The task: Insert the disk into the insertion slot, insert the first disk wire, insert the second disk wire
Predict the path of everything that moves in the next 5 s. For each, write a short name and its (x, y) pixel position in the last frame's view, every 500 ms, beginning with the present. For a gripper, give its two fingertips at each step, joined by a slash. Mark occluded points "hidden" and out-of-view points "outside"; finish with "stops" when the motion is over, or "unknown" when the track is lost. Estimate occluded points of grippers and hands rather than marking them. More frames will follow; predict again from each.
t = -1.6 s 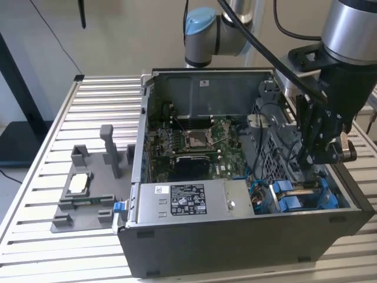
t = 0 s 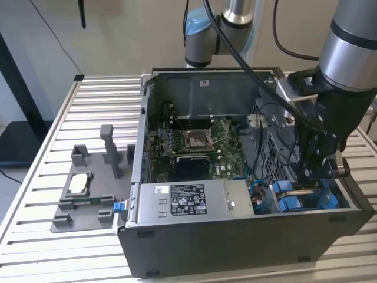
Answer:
black robot gripper: (302, 183)/(300, 179) (302, 183)/(299, 179) (301, 184)/(299, 180) (301, 185)/(299, 181) (302, 186)/(299, 182) (302, 187)/(300, 182) (303, 187)/(300, 183) (303, 189)/(300, 185) (303, 190)/(300, 186) stops

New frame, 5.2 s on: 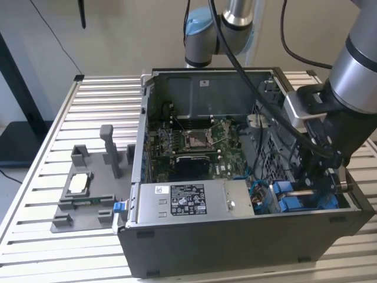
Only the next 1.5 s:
black robot gripper: (302, 193)/(300, 189) (304, 190)/(302, 186) (306, 186)/(304, 181) (308, 180)/(306, 176)

